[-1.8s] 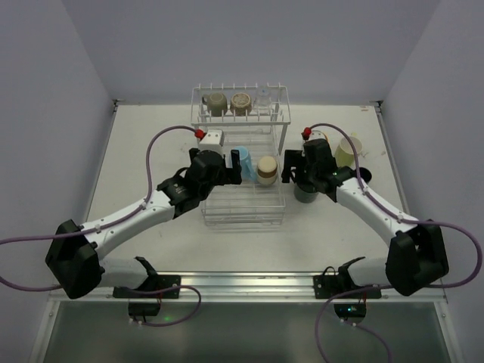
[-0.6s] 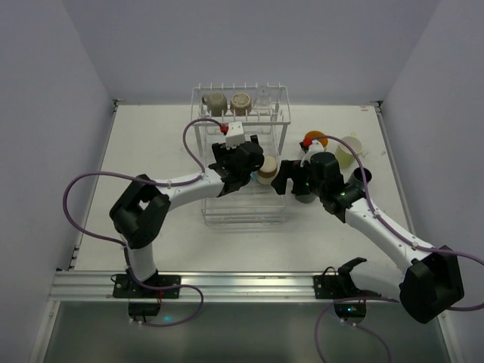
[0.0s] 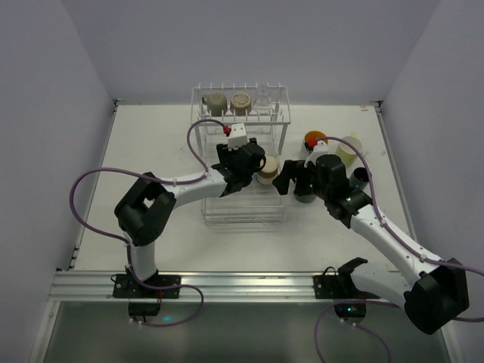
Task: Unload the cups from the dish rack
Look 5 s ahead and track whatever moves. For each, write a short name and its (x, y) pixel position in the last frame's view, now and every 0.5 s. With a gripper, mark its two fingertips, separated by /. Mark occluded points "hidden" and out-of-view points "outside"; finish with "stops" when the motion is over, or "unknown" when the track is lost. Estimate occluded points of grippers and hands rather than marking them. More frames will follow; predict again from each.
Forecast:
light blue mug: (244, 163) (234, 170) (237, 174) (244, 178) (251, 181) (253, 184) (280, 173) (325, 185) (337, 192) stops
robot's left gripper: (229, 157)/(250, 153) (219, 163)/(240, 160) (223, 161)/(242, 160) (235, 167)/(247, 168) (246, 168)/(253, 170) (246, 170)/(252, 173) (227, 163)/(244, 171) (206, 181)/(230, 192) (201, 187)/(225, 200) (207, 190)/(230, 203) (228, 180)/(252, 190)
robot's right gripper: (274, 181)/(296, 179) (273, 179)/(293, 177) (265, 175)/(275, 176) (261, 181)/(264, 179) (259, 186)/(257, 183) (256, 184)/(255, 184) (268, 176)/(268, 176) (322, 183)/(323, 184) (330, 191)/(331, 191) (325, 188)/(331, 190) (325, 172)/(336, 176)

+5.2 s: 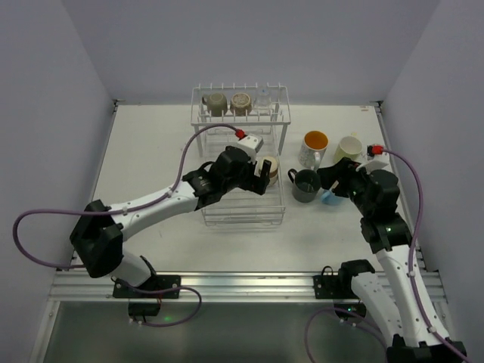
cream cup with brown band: (267, 171) (267, 171) (267, 171) (259, 173) (256, 168) (259, 180) (256, 178) (285, 192) (311, 206) (309, 215) (309, 216)
robot's left gripper: (244, 171)/(269, 181) (255, 159)/(279, 168) (260, 157)/(279, 164) (253, 161)/(270, 167) (243, 156)/(259, 160) (246, 169)/(255, 173) (243, 169)/(250, 173) (206, 167)/(225, 175) (171, 176)/(199, 182) (166, 182)/(195, 187) (175, 178)/(204, 184)
robot's right gripper: (319, 169)/(334, 173) (307, 178)/(325, 180) (306, 179)/(324, 180) (302, 179)/(319, 180) (271, 186)/(282, 184) (267, 185)/(267, 183) (259, 183)/(259, 183) (279, 180)/(279, 180) (305, 208)/(305, 208) (301, 217)/(302, 217) (295, 215)/(302, 215)

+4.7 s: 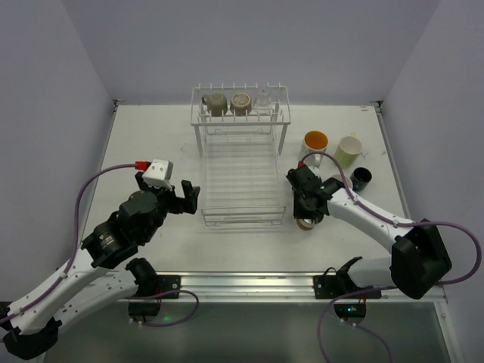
small olive-grey mug: (216, 104) (216, 104) hidden hidden hidden hidden hidden (216, 112) (231, 143) (239, 151) (241, 163)
robot's left gripper: (170, 182)/(199, 188) (183, 160)/(213, 164) (199, 102)/(228, 100) (204, 103)/(228, 96) (206, 110)/(229, 103) (207, 106)/(225, 101) (205, 106)/(223, 102) (206, 112)/(221, 109) (228, 148)/(232, 144) (238, 157)/(240, 154) (237, 162)/(239, 159)
robot's right gripper: (298, 216)/(301, 216) (294, 207)/(305, 207) (295, 203)/(306, 203) (289, 207)/(299, 206) (287, 209)/(297, 207) (285, 212)/(295, 210) (280, 206)/(289, 204) (268, 187)/(276, 180) (251, 169)/(254, 159) (236, 168)/(239, 160) (234, 169)/(235, 168)

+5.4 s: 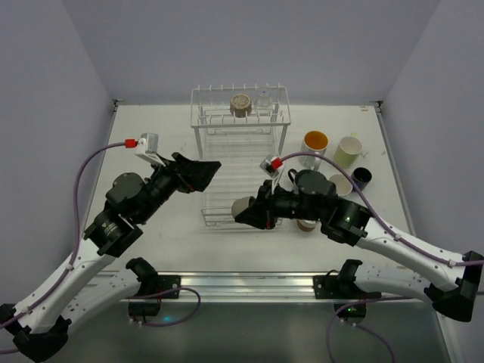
small olive-grey mug: (244, 209) hidden hidden hidden (216, 251) stops
speckled beige cup: (240, 105) (240, 105) (240, 105) (240, 105) (240, 105) (240, 105) hidden hidden hidden hidden (226, 109)
robot's left gripper: (199, 162)/(218, 162) (135, 171)/(164, 166) (123, 179)/(153, 172) (126, 179)/(156, 172) (164, 154)/(194, 154) (219, 108)/(249, 110) (228, 101)/(256, 101) (227, 103)/(253, 105) (228, 102)/(249, 103) (226, 97)/(247, 98) (216, 109)/(231, 108)
robot's right gripper: (236, 217)/(237, 216) (214, 256)/(216, 255) (208, 261)/(209, 260) (207, 262)/(214, 253) (209, 235)/(220, 223) (276, 177)/(277, 177) (283, 185)/(284, 184) (279, 188)/(280, 187) (271, 190)/(273, 189) (257, 187)/(265, 181) (243, 180)/(251, 170)

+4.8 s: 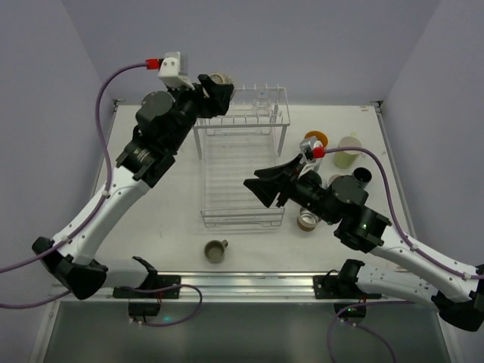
speckled beige cup: (222, 85) (235, 146) (241, 154) (243, 172) (234, 240) hidden hidden hidden (243, 249) stops
robot's left gripper: (210, 86)/(231, 86) (233, 146)/(240, 143) (243, 155)/(245, 153) (238, 161)/(243, 160) (164, 162)/(187, 162) (150, 178)/(178, 176) (152, 179)/(180, 178) (187, 153)/(215, 156) (239, 110)/(267, 113) (250, 91)/(279, 94) (254, 96)/(272, 99)
robot's right gripper: (246, 181)/(255, 172) (235, 177)/(244, 165) (231, 172)/(239, 162) (232, 175)/(233, 173) (236, 256)/(237, 255) (244, 263)/(245, 262) (234, 261)/(243, 254) (246, 236)/(259, 223) (295, 191)/(307, 184) (303, 188)/(316, 181) (300, 190)/(313, 183)

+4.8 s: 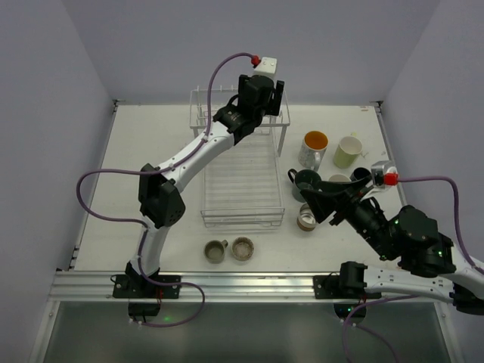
clear glass: hidden hidden hidden (232, 150) (233, 161) (234, 165) (249, 188) (278, 240) hidden (275, 248) (275, 248)
robot's left gripper: (252, 95)/(275, 99) (255, 94)/(269, 96) (246, 73)/(262, 75) (223, 135)/(234, 137) (223, 159)/(228, 160) (224, 161)/(227, 163) (203, 159)/(221, 165) (156, 170)/(185, 174) (152, 176)/(182, 179) (151, 175)/(181, 178) (148, 161)/(179, 165)
robot's right gripper: (301, 189)/(315, 182) (292, 193)/(305, 185) (269, 189)/(283, 180) (246, 179)/(259, 171) (229, 183)/(238, 174) (226, 174)/(228, 173) (242, 190)/(242, 190) (273, 247)/(273, 246) (270, 252)/(270, 252) (258, 254)/(275, 246) (281, 204)/(304, 194)

